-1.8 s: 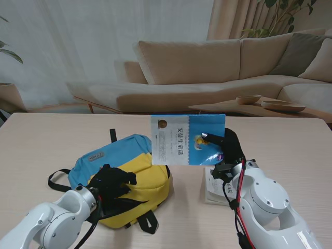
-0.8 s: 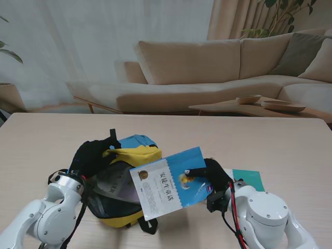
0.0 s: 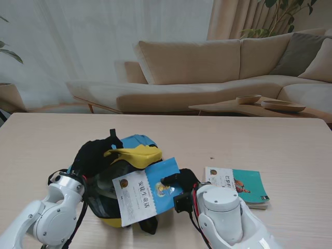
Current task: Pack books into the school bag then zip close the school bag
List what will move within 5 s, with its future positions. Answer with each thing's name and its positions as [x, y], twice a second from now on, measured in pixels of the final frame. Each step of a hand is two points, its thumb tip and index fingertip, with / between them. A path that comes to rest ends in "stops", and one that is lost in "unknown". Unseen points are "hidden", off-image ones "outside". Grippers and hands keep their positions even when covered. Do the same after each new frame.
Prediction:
blue and white book: [149, 191] [139, 183] [131, 174] [128, 172] [125, 171] [125, 173] stops
left hand: [116, 155]/[121, 148] [120, 158]/[123, 151] [123, 160]/[126, 153] stops
right hand: [161, 181]/[168, 175] [150, 175]/[156, 169] [139, 168]/[145, 162] [134, 167]/[141, 161] [130, 166]/[136, 159] [132, 170]/[140, 161] [131, 175]/[139, 162] [129, 177]/[138, 163] [132, 177]/[140, 163] [141, 179]/[147, 163] [159, 181]/[160, 164]

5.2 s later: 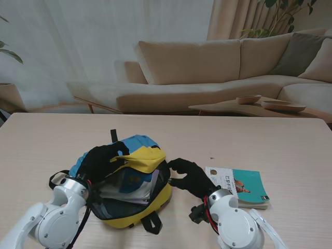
left hand: [126, 162]/[127, 154] [130, 172]/[132, 164] [138, 188]/[137, 177] [135, 180]/[134, 163] [134, 176]/[133, 159] [133, 175]/[133, 159] [132, 176]/[133, 159] stops
right hand: [169, 181]/[169, 164] [196, 174]/[193, 161] [212, 172]/[212, 160] [225, 176]/[220, 161] [230, 188]/[220, 164] [230, 190]/[218, 164] [228, 188]/[219, 166] [226, 187]/[217, 167] [228, 190]/[218, 165] [228, 188]/[217, 163] [225, 186]/[216, 164]

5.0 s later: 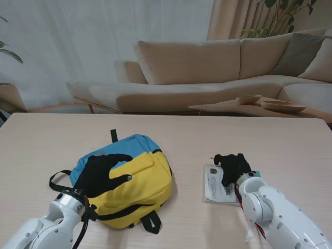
teal and white book: [235, 186] [235, 186] [235, 186] [235, 186] [234, 185] [234, 185] [233, 188] [232, 191] [230, 196] [230, 195] [236, 189]
right hand: [225, 186]/[216, 164] [227, 189]/[217, 167] [229, 193]/[220, 168] [231, 192]/[224, 165] [229, 189]/[222, 160] [227, 188]/[223, 161] [223, 186]/[226, 163] [221, 187]/[225, 166] [220, 188]/[224, 169] [223, 186]/[223, 168] [227, 180]/[220, 166]

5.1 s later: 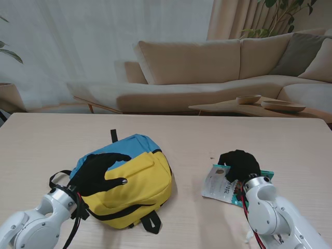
teal and white book: [237, 187] [233, 164] [219, 152] [208, 153] [201, 153] [200, 152] [196, 155] [189, 154] [182, 152] [172, 144] [164, 137]
left hand: [127, 181]/[131, 159] [132, 179]/[136, 156] [151, 170]/[158, 145] [170, 161]/[175, 136] [180, 166]/[185, 142] [183, 159]/[186, 144] [179, 156]/[181, 142] [174, 151]/[173, 137] [169, 148]/[166, 134] [160, 142]/[154, 128] [149, 136]/[142, 122]
right hand: [228, 179]/[219, 165] [231, 165]/[220, 152] [217, 156]/[208, 143] [206, 158]/[196, 144] [199, 159]/[188, 145] [197, 158]/[185, 143] [196, 158]/[182, 141] [192, 155]/[177, 135] [185, 144]/[176, 127] [184, 140]/[184, 115] [196, 139]/[200, 115]

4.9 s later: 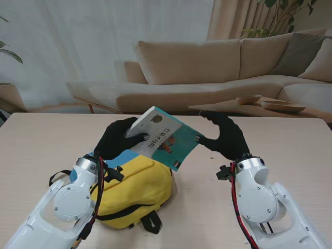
teal and white book: [163, 138] [167, 133] [170, 130] [174, 133] [178, 134] [186, 132] [195, 129] [198, 129] [200, 129] [199, 133] [187, 157]
left hand: [149, 137]/[142, 122] [150, 131]/[143, 118] [152, 129]/[145, 115] [155, 132]/[148, 117] [152, 139]/[148, 121] [145, 155]/[147, 136] [140, 181]/[147, 162] [141, 204]/[149, 185] [137, 198]/[144, 187] [131, 176]/[137, 170] [119, 156]/[124, 148]
right hand: [197, 138]/[200, 113] [191, 144]/[199, 125] [188, 147]/[199, 133] [189, 143]/[201, 135] [193, 141]/[203, 135] [200, 136]/[210, 132] [209, 131]/[219, 129] [213, 131]/[222, 129] [214, 131]/[223, 130] [214, 134]/[223, 132] [203, 154]/[212, 148]

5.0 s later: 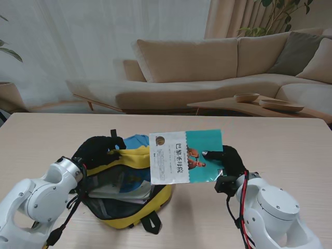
teal and white book: [187, 157] [174, 177] [154, 184] [139, 181] [126, 176] [121, 167] [120, 168] [120, 168] [119, 170] [117, 173] [117, 176]
left hand: [119, 156]/[124, 148] [116, 143]/[121, 136] [118, 143]/[123, 136] [119, 145]/[124, 138] [122, 148]/[126, 141] [122, 151]/[126, 145] [122, 150]/[126, 143] stops
right hand: [203, 154]/[212, 148] [190, 170]/[198, 163] [170, 177]/[177, 171] [152, 175]/[161, 169] [139, 170]/[147, 164] [130, 163]/[139, 158] [134, 164]/[141, 158] [138, 165]/[144, 157] [139, 166]/[145, 157] [139, 168]/[145, 157] [148, 178]/[147, 161]

